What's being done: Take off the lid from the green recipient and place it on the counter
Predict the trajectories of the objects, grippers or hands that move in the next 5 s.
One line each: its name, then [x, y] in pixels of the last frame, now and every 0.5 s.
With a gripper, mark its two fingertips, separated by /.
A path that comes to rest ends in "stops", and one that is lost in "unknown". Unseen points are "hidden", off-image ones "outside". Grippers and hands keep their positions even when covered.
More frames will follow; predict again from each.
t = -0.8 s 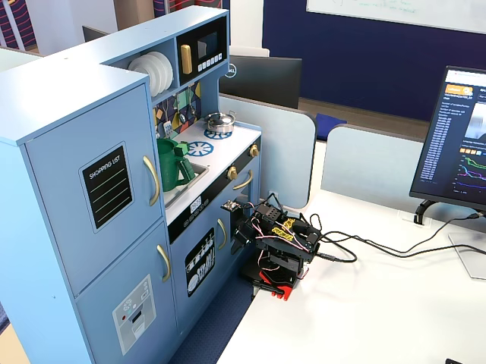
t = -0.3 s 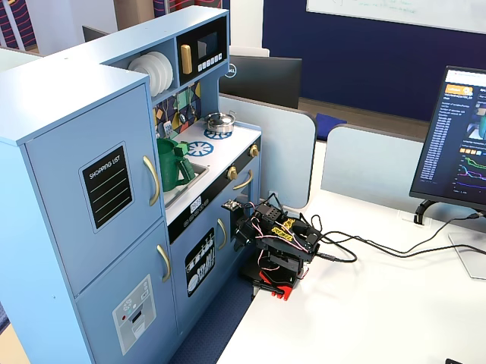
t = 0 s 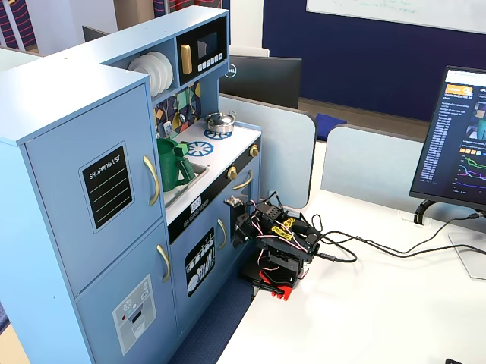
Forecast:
green lid: [168, 146] [168, 146] [168, 146] [168, 146] [168, 145] [166, 139] [186, 121] [205, 124] [208, 143] [207, 151] [207, 152]
black gripper: [233, 246]/[235, 244] [200, 199]/[201, 190] [186, 172]/[197, 162] [177, 157]/[190, 147] [171, 154]/[183, 143] [168, 146]/[178, 139] [191, 130]/[198, 124] [211, 132]/[217, 128] [213, 149]/[221, 146] [210, 153]/[224, 151] [208, 154]/[223, 149]

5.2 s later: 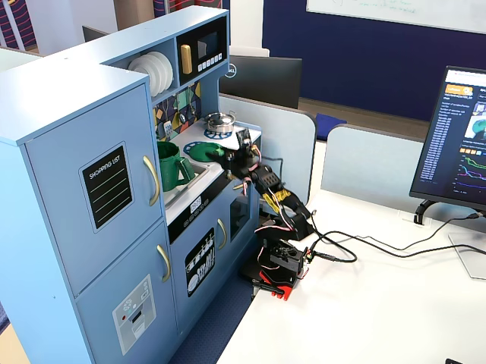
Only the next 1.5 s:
black gripper: [208, 155]/[221, 149] [200, 196]/[201, 190] [207, 219]/[216, 211] [227, 242]/[231, 238]

